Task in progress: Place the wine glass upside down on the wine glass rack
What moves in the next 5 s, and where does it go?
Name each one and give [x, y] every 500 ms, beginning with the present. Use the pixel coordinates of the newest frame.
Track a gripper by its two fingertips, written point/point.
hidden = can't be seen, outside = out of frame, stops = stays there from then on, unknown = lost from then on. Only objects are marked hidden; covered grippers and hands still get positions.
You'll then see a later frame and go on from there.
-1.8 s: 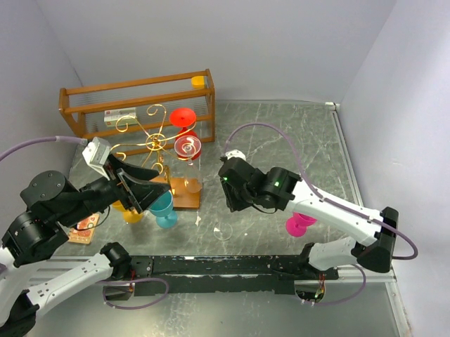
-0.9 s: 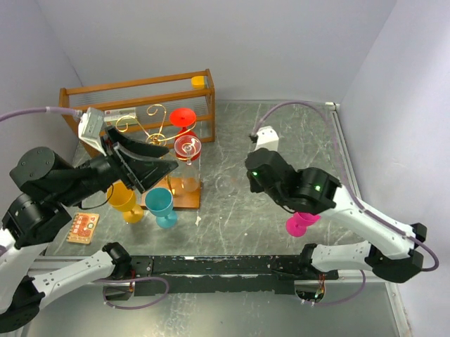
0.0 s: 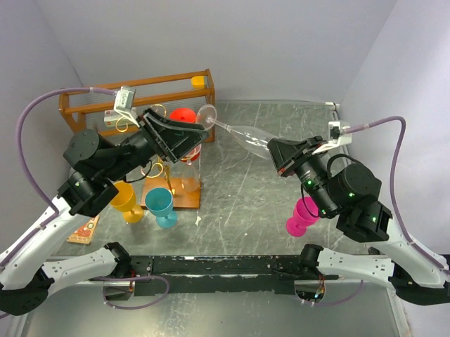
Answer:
clear wine glass: [243, 136] [231, 135] [224, 133] [214, 130] [208, 128] [196, 124] [175, 117] [159, 110] [152, 105] stops
robot's left gripper: [202, 127]/[207, 133] [211, 128]/[217, 125] [203, 122]/[206, 119] [198, 114]/[199, 113] [195, 109]/[195, 108] [188, 104]/[189, 104] [165, 95]/[167, 95] [162, 95]/[164, 96] [152, 91]/[155, 93] [156, 96]/[159, 98] [159, 101]/[161, 103]
robot's right gripper: [267, 138]/[268, 137] [256, 137]/[257, 137] [250, 138]/[251, 138] [237, 142]/[238, 142] [228, 144]/[229, 144] [226, 158]/[235, 154] [236, 151]/[247, 147] [208, 121]/[219, 121] [173, 101]/[181, 105] [158, 97]/[164, 103] [163, 96]/[166, 100]

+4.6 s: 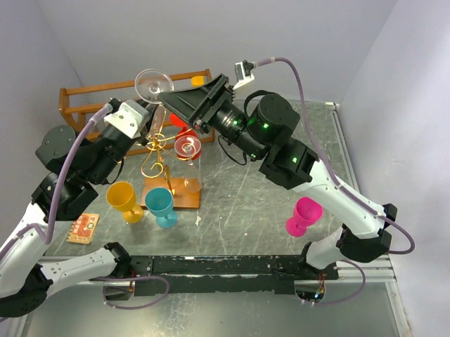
clear wine glass: [156, 107] [154, 107] [152, 108] [151, 109] [150, 111] [151, 109] [136, 95] [128, 95] [113, 111] [116, 133] [122, 133]
robot's left gripper: [156, 96]/[159, 98] [160, 102]/[163, 104] [138, 105]/[157, 118] [125, 118]/[136, 124] [141, 109]/[146, 109] [143, 104]/[143, 104] [130, 88]/[130, 88] [132, 87]/[132, 87] [110, 105]/[110, 105] [115, 128]/[115, 128] [122, 124]/[122, 124]
robot's right gripper: [160, 95]/[166, 102] [163, 97]/[165, 100] [161, 99]/[161, 100] [156, 102]/[157, 103] [155, 108]/[155, 109] [155, 112]/[156, 112] [176, 118]/[181, 121] [198, 145]/[204, 143] [215, 153]/[223, 151] [214, 158]/[223, 158] [214, 159]/[223, 160]

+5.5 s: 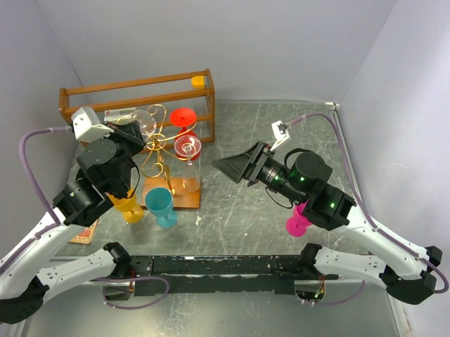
clear wine glass: [134, 131] [131, 122] [127, 121] [122, 122] [124, 132] [126, 135] stops
robot's left gripper: [135, 122]/[135, 122] [130, 113]/[130, 113] [125, 109]/[125, 109] [118, 111]/[118, 111] [115, 120]/[115, 120] [114, 126]/[114, 126] [112, 132]/[114, 130] [102, 144]/[114, 133] [89, 150]/[112, 140] [119, 157]/[140, 161] [130, 155]/[149, 164]
robot's right gripper: [213, 161]/[222, 161] [214, 162]/[222, 163] [217, 162]/[224, 163] [216, 164]/[224, 165] [217, 166]/[225, 167] [217, 165]/[225, 166] [217, 165]/[226, 167] [223, 166]/[236, 169] [248, 165]/[269, 169] [283, 180]/[301, 187] [294, 200]/[304, 206]

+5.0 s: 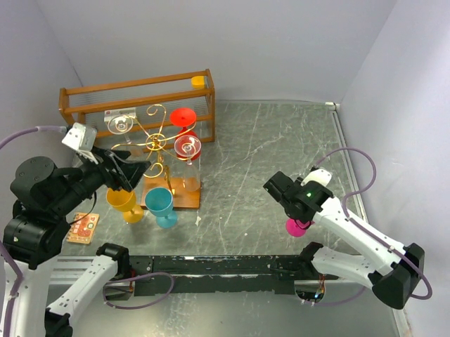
pink wine glass: [304, 216] [292, 200] [279, 166] [278, 125] [270, 119] [261, 120] [251, 130] [247, 132] [236, 130] [225, 129] [230, 132]
robot's left gripper: [131, 153]/[149, 161] [140, 136]/[155, 144] [166, 115]/[172, 117] [209, 124]/[212, 121] [248, 139]/[256, 136] [246, 122]/[252, 116] [236, 120]/[239, 117] [233, 117]/[234, 116] [219, 112]/[220, 112] [219, 111]/[220, 111] [230, 121]/[231, 122]
robot's right gripper: [295, 201]/[303, 206] [292, 191]/[293, 192] [279, 151]/[280, 151] [286, 119]/[287, 119] [287, 110]/[287, 110] [275, 116]/[276, 116] [259, 141]/[259, 141] [258, 148]/[258, 148] [259, 154]/[266, 150] [251, 159]/[261, 158] [266, 133]/[269, 138]

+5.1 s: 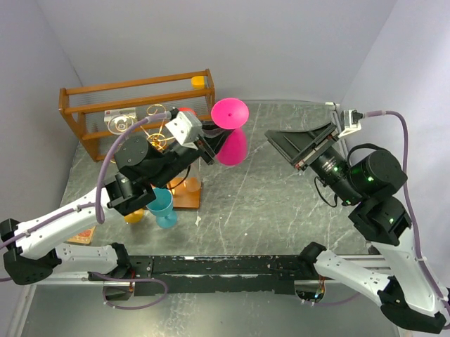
pink wine glass: [231, 133] [237, 138] [238, 137] [246, 133] [248, 137] [242, 144] [237, 137] [230, 115] [214, 73] [161, 66] [144, 81]
robot's left gripper: [233, 123]/[234, 124] [242, 130]/[243, 131] [242, 132]/[243, 134] [232, 143]/[244, 158] [232, 148]/[242, 153] [230, 144]/[235, 145] [237, 144]/[237, 144] [232, 118]/[232, 118] [211, 67]/[211, 67] [161, 62]/[161, 62] [144, 72]/[144, 72]
robot's right gripper: [267, 130]/[269, 136] [251, 120]/[253, 127] [248, 129]/[248, 129] [256, 128]/[256, 128] [256, 136]/[256, 136] [249, 144]/[249, 144] [248, 147]/[248, 147] [257, 148]/[261, 149] [261, 146]/[266, 148] [257, 148]/[263, 150] [256, 153]/[261, 156]

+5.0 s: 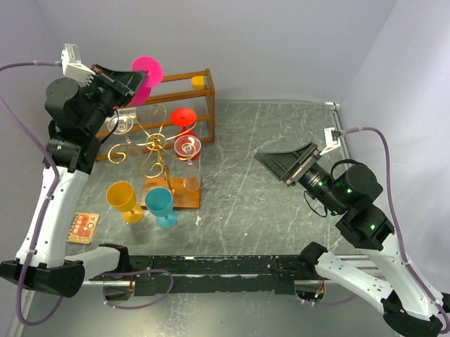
pink wine glass: [143, 82] [143, 98] [143, 109] [146, 116] [150, 119] [155, 121] [159, 118] [159, 116] [157, 115] [155, 112] [154, 110]
robot's left gripper: [144, 73]/[144, 73] [143, 89]/[143, 89] [145, 100]/[145, 100] [145, 104]/[145, 104] [147, 108]/[147, 108] [153, 111]/[153, 111] [156, 105]/[156, 105] [157, 103]/[157, 103] [156, 101]/[156, 101] [158, 101]/[158, 101] [155, 96]/[155, 96]

